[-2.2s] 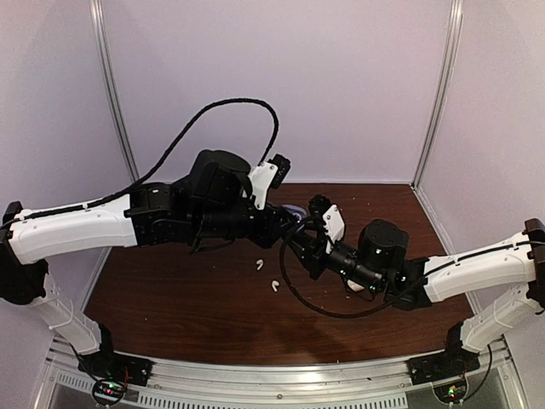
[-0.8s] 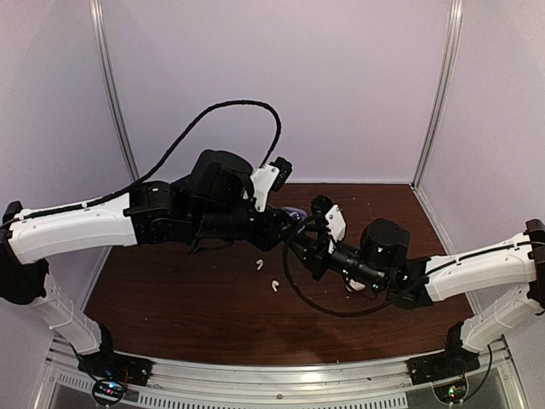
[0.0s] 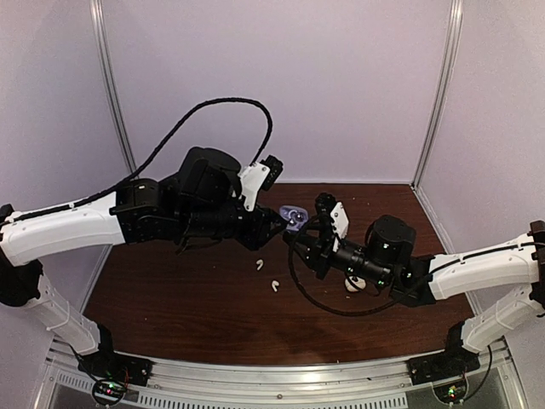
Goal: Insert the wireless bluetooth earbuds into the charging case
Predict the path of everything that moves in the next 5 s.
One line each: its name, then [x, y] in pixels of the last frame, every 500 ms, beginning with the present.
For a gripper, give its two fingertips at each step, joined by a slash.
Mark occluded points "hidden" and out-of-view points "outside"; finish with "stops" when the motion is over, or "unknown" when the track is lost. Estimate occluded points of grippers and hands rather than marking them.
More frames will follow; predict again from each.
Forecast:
purple charging case: [293, 220] [290, 222] [287, 228] [286, 231] [285, 233] [280, 243] [275, 256] [273, 265] [272, 270] stops
shiny purple earbud: [297, 218] [296, 220] [294, 228] [294, 233] [293, 234] [288, 243] [284, 255] [281, 263] [280, 267] stops
shiny purple earbud: [289, 222] [285, 223] [282, 231] [279, 235] hidden [271, 245] [266, 260] [264, 270] [263, 275] stops
robot's left gripper: [276, 219]/[286, 225] [270, 219]/[281, 228] [280, 216]/[286, 223] [285, 222]/[289, 227] [283, 222]/[289, 229] [267, 208]/[275, 221] [266, 227]/[269, 247] [271, 238]/[273, 259] [273, 247]/[275, 268] [264, 236]/[267, 258] [271, 244]/[271, 266]
robot's right gripper: [284, 237]/[291, 229] [282, 239]/[288, 231] [279, 247]/[283, 237] [279, 249]/[283, 239] [278, 249]/[283, 240] [276, 260]/[279, 250] [275, 280]/[274, 269] [273, 285]/[271, 274] [274, 289]/[272, 279] stops

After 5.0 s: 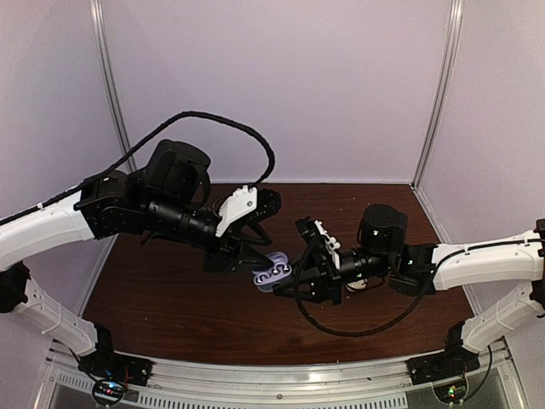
purple charging case: [272, 272] [272, 275] [272, 276] [271, 277] [272, 274] [273, 268] [276, 260] [282, 248] [281, 246] [280, 245] hidden
robot's left gripper: [271, 244]/[271, 266] [274, 254]/[274, 275] [270, 244]/[271, 266] [283, 247]/[284, 268] [283, 247]/[284, 269] [256, 228]/[258, 262] [269, 251]/[266, 280] [254, 230]/[256, 265] [264, 231]/[270, 270] [271, 236]/[275, 266] [270, 235]/[274, 261]
robot's right gripper: [275, 290]/[272, 280] [275, 293]/[272, 283] [275, 294]/[272, 284] [274, 295]/[272, 284] [274, 294]/[272, 284] [275, 285]/[273, 275] [278, 277]/[277, 268] [281, 260]/[281, 252] [279, 256]/[279, 251] stops

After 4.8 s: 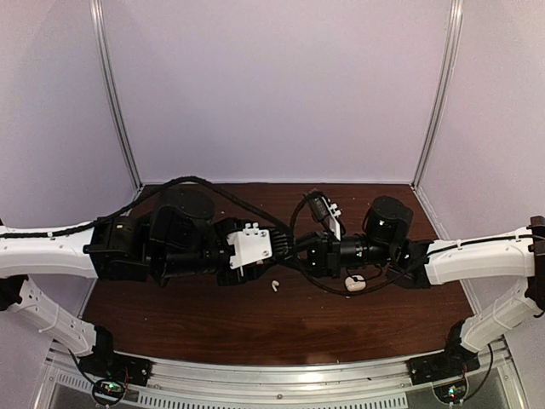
purple charging case: hidden hidden [226, 201] [220, 213] [213, 229] [211, 234] stops
white charging case: [355, 283] [355, 283] [355, 283] [355, 283] [355, 283] [355, 283] [355, 283] hidden hidden [306, 273] [291, 292]
robot's left gripper: [270, 235]/[275, 262] [268, 236]/[273, 261] [230, 209]/[241, 222] [199, 225]/[211, 228] [204, 236]/[216, 238] [203, 240]/[216, 242] [201, 219]/[227, 225] [187, 185]/[216, 191] [188, 191]/[216, 196] [203, 217]/[224, 223] [229, 258]/[233, 264]
robot's right gripper: [277, 257]/[276, 253] [279, 256]/[278, 248] [322, 208]/[329, 197] [354, 211]/[375, 207] [353, 242]/[377, 242] [357, 261]/[383, 263] [355, 282]/[384, 280] [345, 290]/[371, 283] [344, 287]/[364, 281] [320, 284]/[334, 272] [284, 308]/[289, 282]

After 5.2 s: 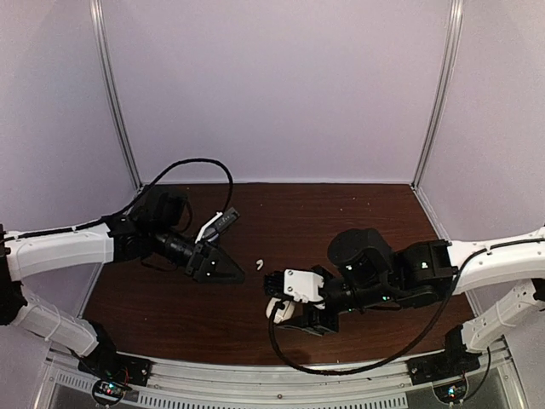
white charging case: [280, 310] [277, 317] [274, 324] [280, 317] [278, 272] [270, 218] [272, 209] [276, 210] [276, 210] [280, 218] [280, 238]
robot's left gripper: [244, 275]/[243, 281] [269, 306]/[267, 312] [278, 317]/[277, 322] [280, 317]/[280, 319] [281, 275]/[280, 278] [265, 204]/[264, 209] [273, 210]/[272, 216] [273, 207]/[271, 213] [276, 208]/[274, 214] [277, 215]/[275, 228] [266, 213]/[267, 235]
robot's right gripper: [278, 325]/[280, 296] [278, 339]/[278, 309] [276, 338]/[276, 309] [279, 332]/[279, 302] [296, 297]/[318, 245] [305, 249]/[320, 226] [275, 241]/[279, 226] [272, 232]/[275, 222] [273, 229]/[275, 220] [279, 228]/[281, 221] [282, 255]/[284, 246]

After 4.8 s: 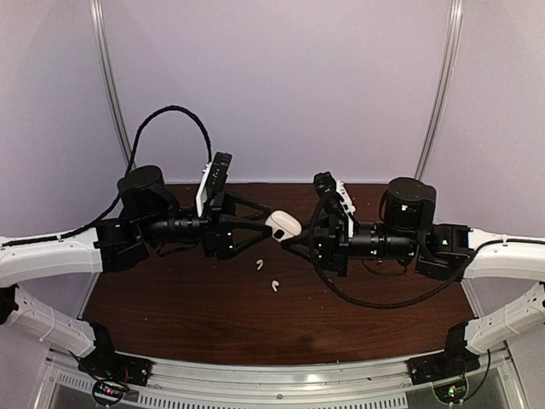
white charging case: [284, 227] [275, 259] [273, 270] [273, 260] [273, 241] [272, 225] [275, 227] [276, 230] [277, 234] [281, 240] [293, 247]
robot's left gripper: [269, 211]/[271, 231] [266, 241]/[264, 260] [273, 261]/[271, 273] [272, 261]/[271, 268] [267, 227]/[266, 234] [269, 220]/[268, 227] [273, 223]/[272, 230] [274, 221]/[273, 227] [275, 222]/[277, 234] [274, 223]/[275, 233] [268, 216]/[270, 226]
robot's right gripper: [283, 243]/[285, 235] [278, 278]/[279, 270] [277, 284]/[277, 277] [277, 281]/[279, 262] [284, 256]/[287, 239] [278, 246]/[280, 230] [276, 239]/[278, 225] [275, 236]/[276, 230] [276, 246]/[277, 238] [279, 255]/[279, 246] [288, 262]/[288, 253]

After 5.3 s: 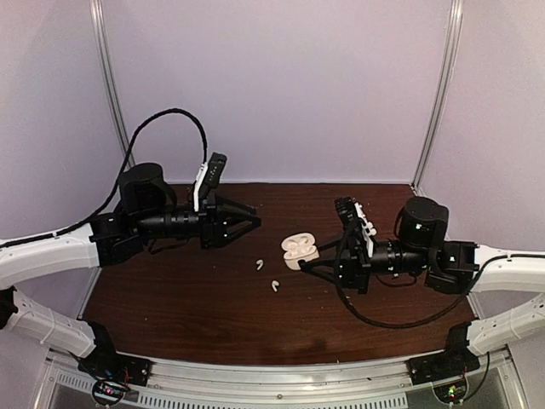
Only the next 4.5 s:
white charging case: [301, 251] [317, 253] [320, 258] stops
robot's left gripper: [255, 212]/[260, 221] [265, 262]/[271, 268] [270, 279]/[275, 284] [274, 277]/[279, 283] [273, 282]/[278, 287] [276, 282]/[278, 285] [276, 279]/[277, 280] [273, 277]/[277, 282] [278, 281]/[281, 285] [281, 281]/[284, 285]
robot's right gripper: [302, 266]/[302, 257] [318, 266]/[319, 259] [320, 272]/[321, 265] stops

